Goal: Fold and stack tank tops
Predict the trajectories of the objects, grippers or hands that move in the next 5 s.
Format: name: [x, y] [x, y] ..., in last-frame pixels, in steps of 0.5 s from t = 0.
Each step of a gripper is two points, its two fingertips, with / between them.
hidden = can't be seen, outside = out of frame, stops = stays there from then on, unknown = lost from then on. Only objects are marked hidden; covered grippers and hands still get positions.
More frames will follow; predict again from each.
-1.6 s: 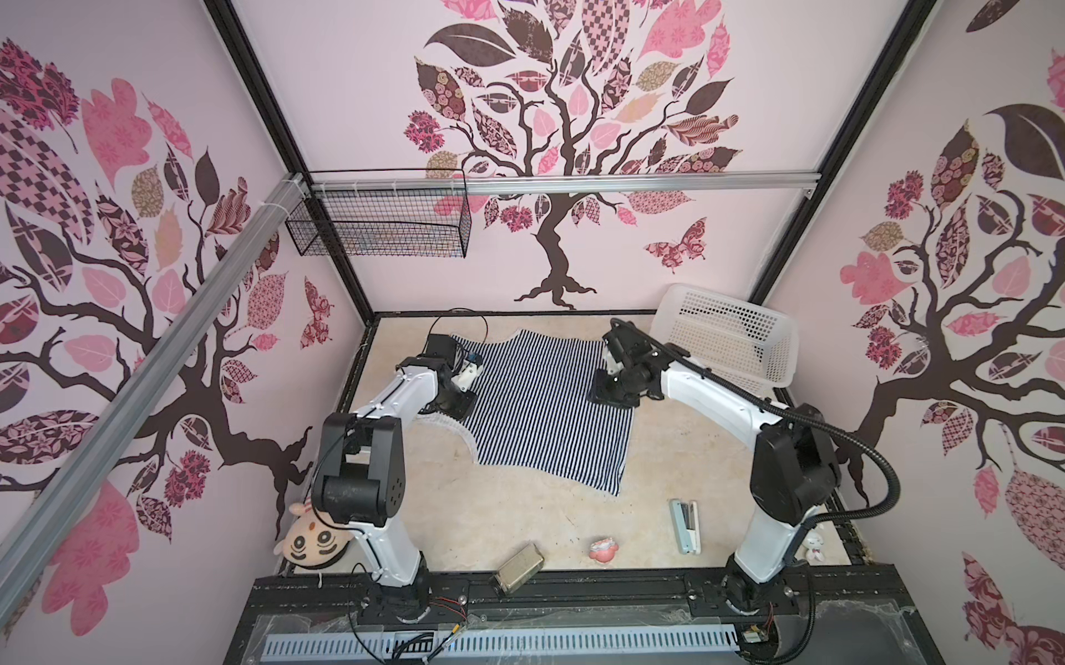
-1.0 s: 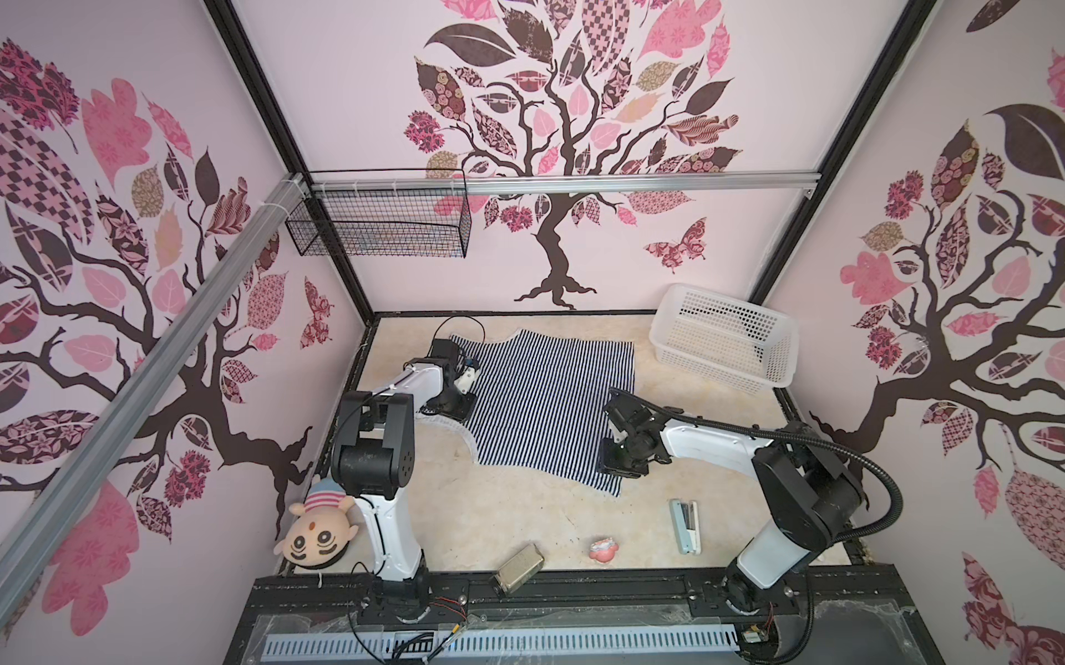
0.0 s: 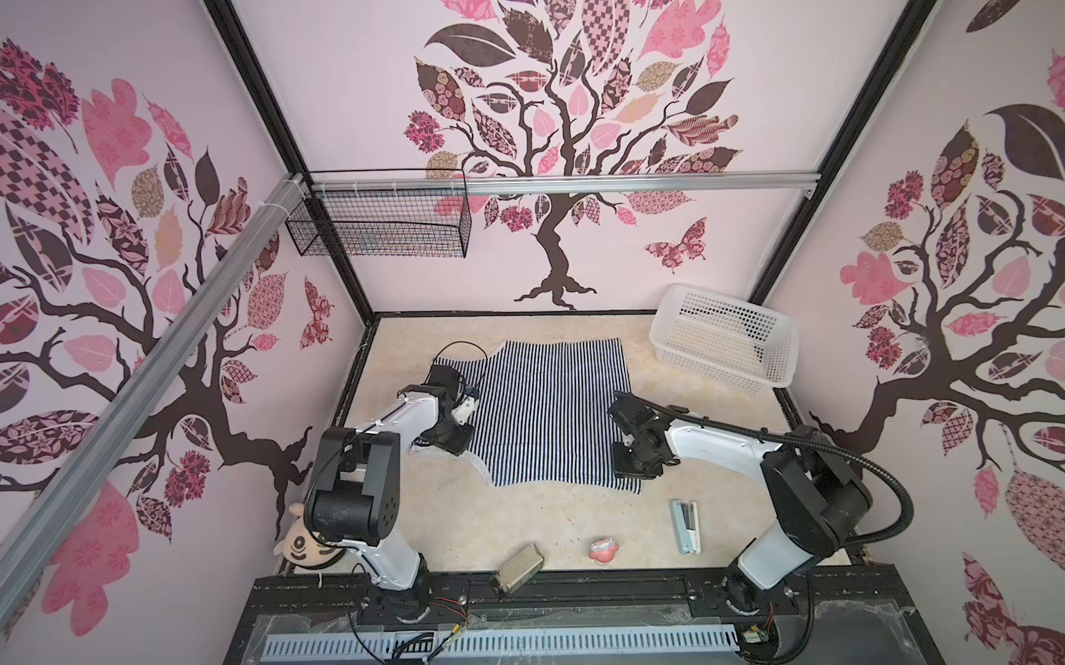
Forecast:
robot's left gripper: [452, 443]/[464, 448] [464, 437]/[479, 448] [466, 461]/[481, 481] [473, 463]/[487, 482] [480, 471]/[493, 492] [484, 473]/[493, 486] [486, 484]/[487, 486] [487, 484]/[488, 486] [485, 478]/[486, 480] [487, 449]/[488, 450] [491, 443]/[492, 445]
robot's right gripper: [615, 473]/[631, 474] [622, 459]/[642, 462] [626, 485]/[654, 489] [629, 490]/[640, 492] [631, 490]/[635, 491] [632, 490]/[634, 490] [632, 486]/[633, 486] [634, 466]/[634, 466] [638, 448]/[639, 448] [634, 434]/[635, 434] [623, 463]/[639, 465]

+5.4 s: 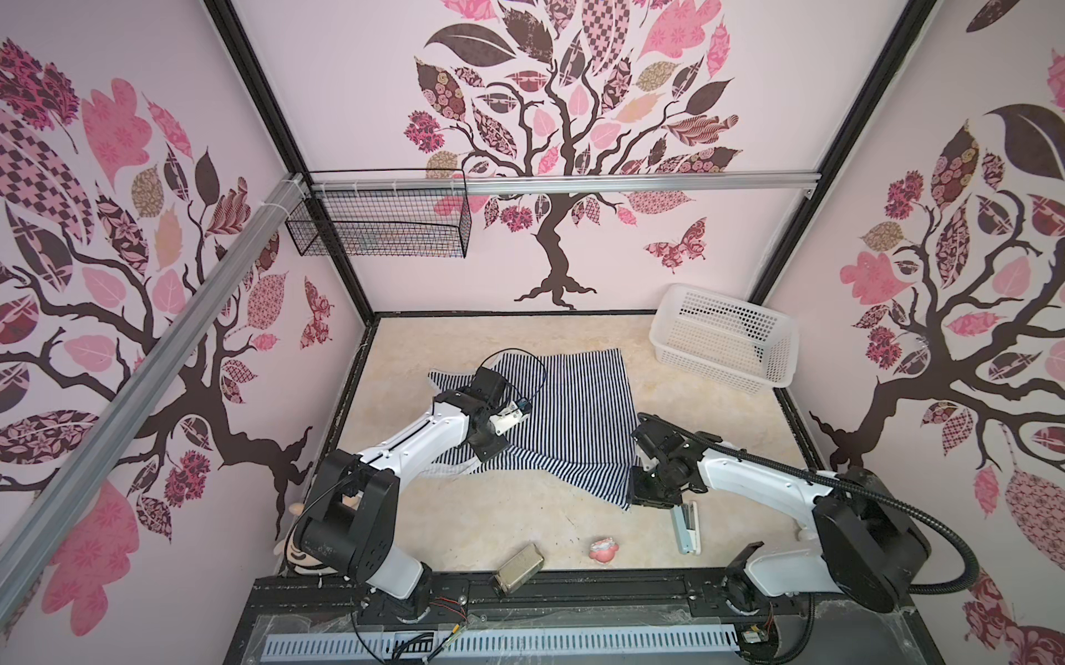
robot's left gripper: [491, 443]/[492, 444] [491, 442]/[492, 444] [491, 441]/[493, 442] [488, 436]/[489, 437] [489, 426]/[490, 428] [492, 421]/[493, 422] stops
robot's right gripper: [627, 501]/[643, 503] [618, 501]/[628, 504] [623, 499]/[624, 500] [619, 455]/[620, 456] [626, 444]/[628, 444] [627, 424]/[629, 424] [627, 414]/[635, 416] [624, 420]/[637, 424] [623, 421]/[634, 425] stops

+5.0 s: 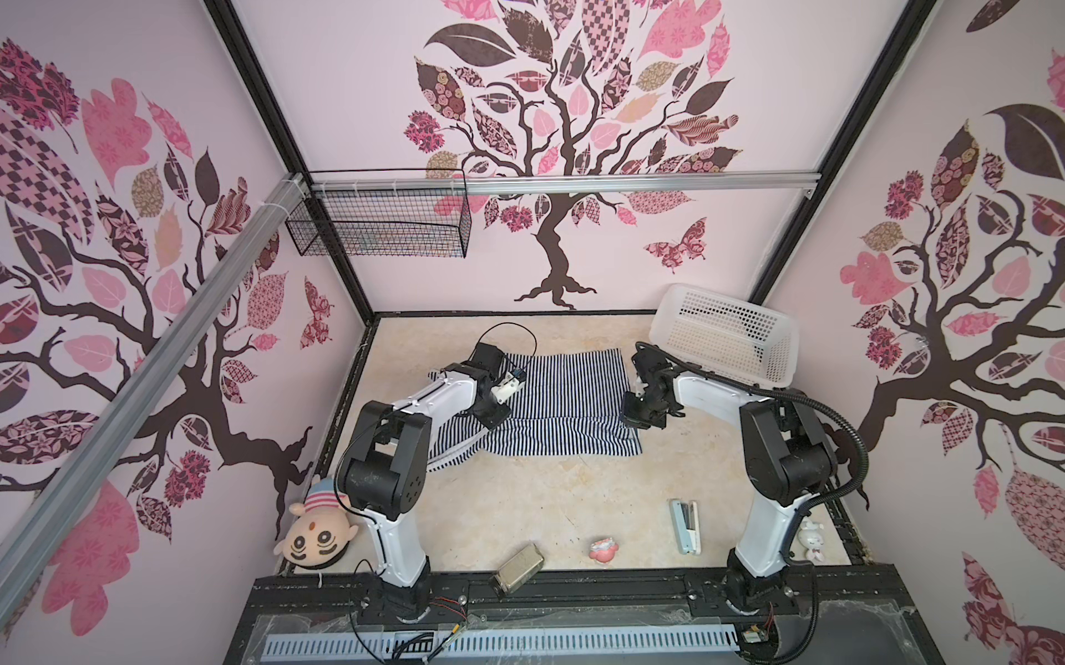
robot's left gripper: [494, 416]/[495, 417] [494, 415]/[496, 416] [493, 414]/[495, 415] [494, 408]/[497, 410] [472, 394]/[486, 404] [415, 428]/[438, 440] [417, 451]/[439, 464] [421, 459]/[436, 469] [415, 449]/[419, 450] [416, 456]/[420, 458] [389, 444]/[406, 452]
robot's right gripper: [627, 424]/[627, 424] [626, 404]/[626, 404] [631, 403]/[631, 403] [631, 404]/[632, 404] [627, 404]/[642, 408] [609, 442]/[624, 445] [605, 442]/[621, 445] [605, 441]/[620, 444] [608, 437]/[624, 441] [612, 437]/[627, 440] [614, 433]/[632, 437]

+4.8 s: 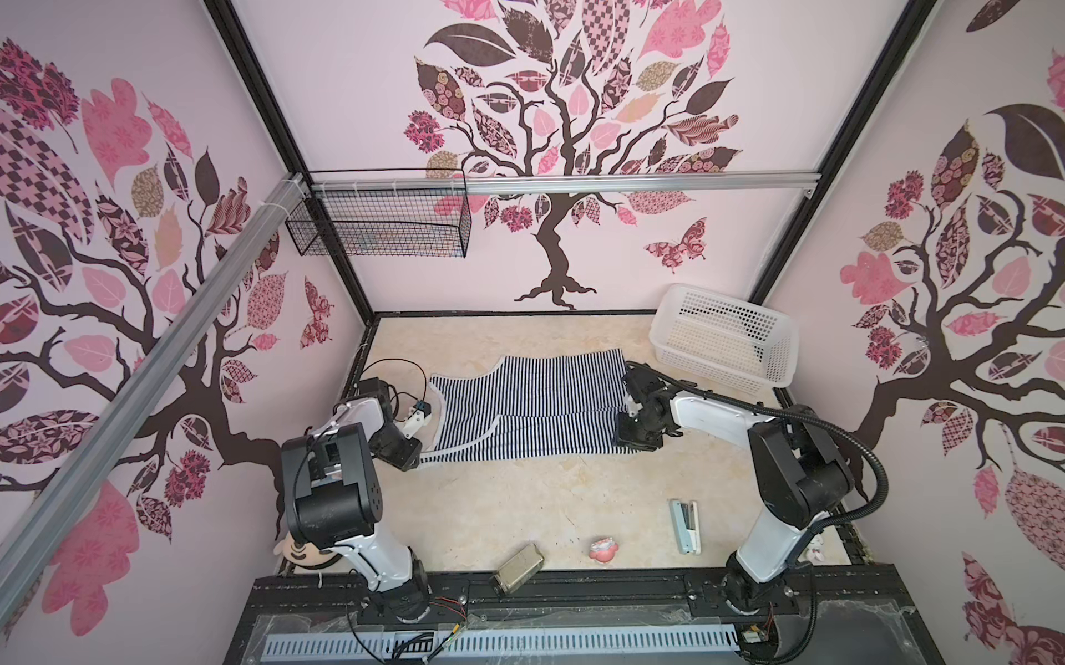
robot's left gripper: [401, 458]/[415, 465] [410, 417]/[428, 427] [433, 451]/[448, 461] [431, 455]/[445, 465] [430, 454]/[445, 464] [430, 454]/[444, 464] [430, 454]/[444, 464] [430, 454]/[444, 464] stops
robot's right gripper: [613, 443]/[630, 446] [614, 421]/[628, 424] [619, 427]/[636, 430] [618, 417]/[632, 421] [619, 419]/[626, 420] [624, 418]/[629, 419] [626, 416]/[627, 416] [626, 407]/[627, 407] [625, 407]/[639, 410] [614, 443]/[622, 444] [624, 465]/[632, 466]

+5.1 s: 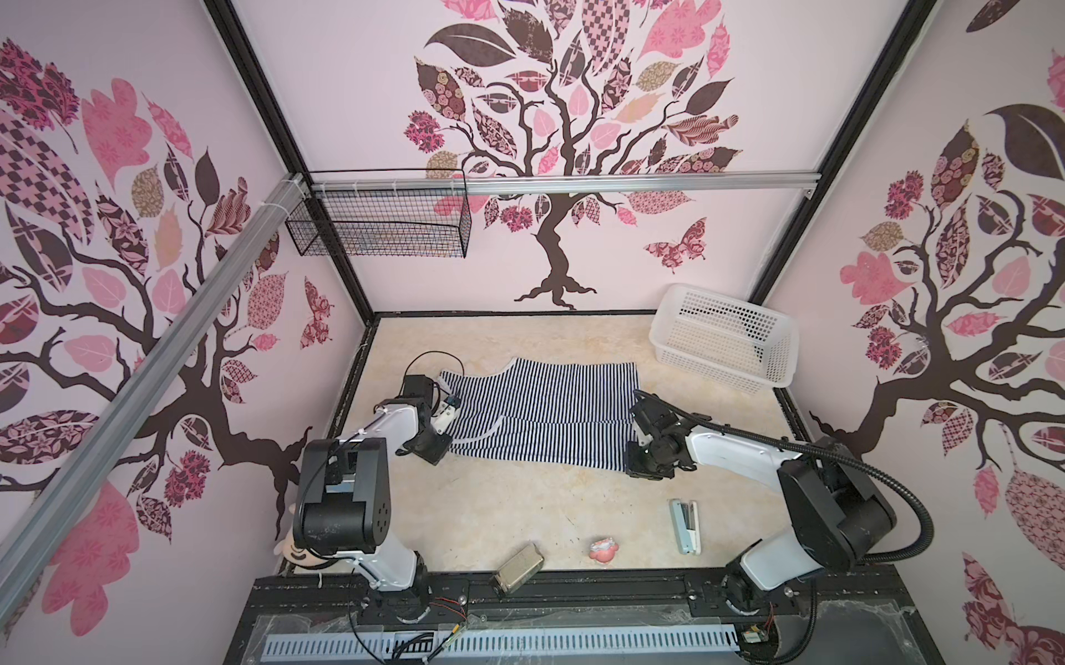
striped tank top: [544, 416] [549, 421] [549, 421] [547, 426] [546, 432] [544, 438] stops
robot's left gripper: [426, 447]/[441, 456] [425, 429]/[442, 438] [438, 445]/[453, 454] [430, 468]/[445, 479] [421, 474]/[437, 486] [444, 396]/[461, 406] [462, 399]/[478, 407] [484, 376]/[500, 382] [498, 371]/[513, 375] [510, 375]/[526, 377] [510, 378]/[525, 381]
robot's right gripper: [627, 471]/[636, 473] [623, 459]/[638, 462] [619, 465]/[633, 468] [619, 471]/[633, 475] [622, 485]/[641, 489] [613, 419]/[637, 425] [626, 459]/[651, 464] [620, 402]/[644, 408] [627, 381]/[649, 386] [628, 381]/[646, 385] [634, 384]/[639, 385]

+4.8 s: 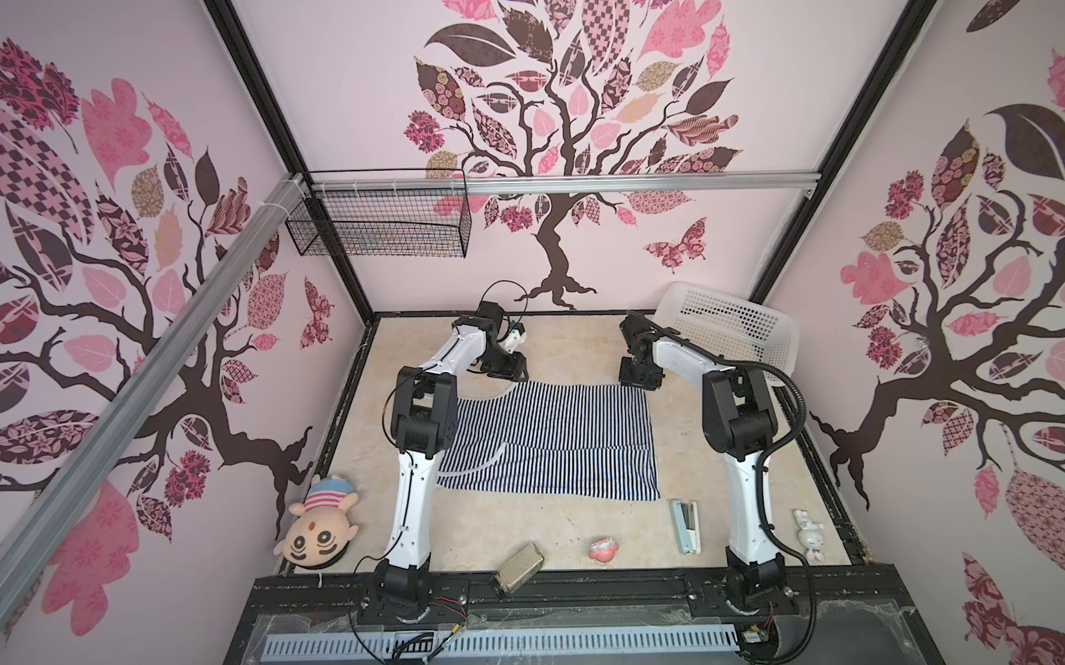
robot's left gripper: [510, 376]/[525, 378] [510, 378]/[526, 380] [516, 378]/[523, 379] [514, 389]/[516, 389] [512, 387]/[514, 388] [510, 399]/[512, 399] [506, 422]/[509, 423] [504, 434]/[507, 435] [502, 441]/[507, 442] [500, 446]/[506, 449] [475, 414]/[485, 417]
robot's right gripper: [629, 383]/[644, 385] [633, 384]/[637, 385] [631, 378]/[635, 379] [636, 385]/[639, 386] [642, 398]/[645, 399] [643, 415]/[646, 416] [642, 430]/[645, 431] [640, 437]/[647, 439] [644, 434]/[646, 435] [643, 439]/[652, 443] [630, 438]/[642, 442]

